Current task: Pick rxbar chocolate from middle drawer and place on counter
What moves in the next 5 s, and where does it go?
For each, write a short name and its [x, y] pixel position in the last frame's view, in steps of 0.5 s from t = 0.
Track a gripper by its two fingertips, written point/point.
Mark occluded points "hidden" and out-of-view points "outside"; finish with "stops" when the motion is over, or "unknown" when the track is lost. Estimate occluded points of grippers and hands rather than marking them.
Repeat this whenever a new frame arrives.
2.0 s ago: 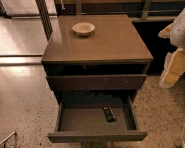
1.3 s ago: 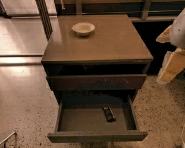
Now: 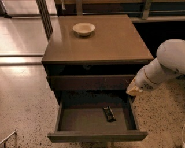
robot gripper: [126, 91]/[127, 93] [125, 93]/[127, 95] [123, 97]/[124, 99] [118, 101]/[119, 103] [112, 102]/[113, 104] [112, 103]/[113, 105] [112, 107]/[112, 109] [111, 111]/[112, 113] [112, 109]/[111, 119] [113, 104]/[111, 126] [113, 102]/[110, 128]

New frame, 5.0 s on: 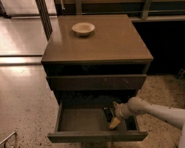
black rxbar chocolate bar: [109, 114] [109, 114] [109, 114] [109, 114] [109, 115] [109, 115] [108, 116] [108, 114] [109, 109] [109, 106] [108, 106]
robot gripper: [113, 102]/[110, 128] [112, 103]/[108, 128] [111, 104]/[107, 127] [110, 104]/[106, 125] [109, 106]/[106, 124] [108, 107]/[106, 122] [106, 109]/[106, 120] [106, 107]/[106, 117] [105, 102]/[106, 113] [105, 98]/[107, 110] [104, 98]/[106, 110]

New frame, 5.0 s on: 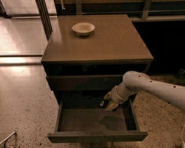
black rxbar chocolate bar: [108, 106] [105, 101] [103, 91] [102, 87] [102, 84] [101, 69] [103, 54] [103, 49] stops
robot gripper: [104, 98]/[106, 110] [100, 94]/[103, 106] [97, 82]/[101, 96] [96, 78]/[100, 92] [96, 75]/[99, 89] [96, 59]/[97, 74] [99, 43]/[98, 59] [101, 39]/[99, 54] [102, 39]/[99, 52] stops

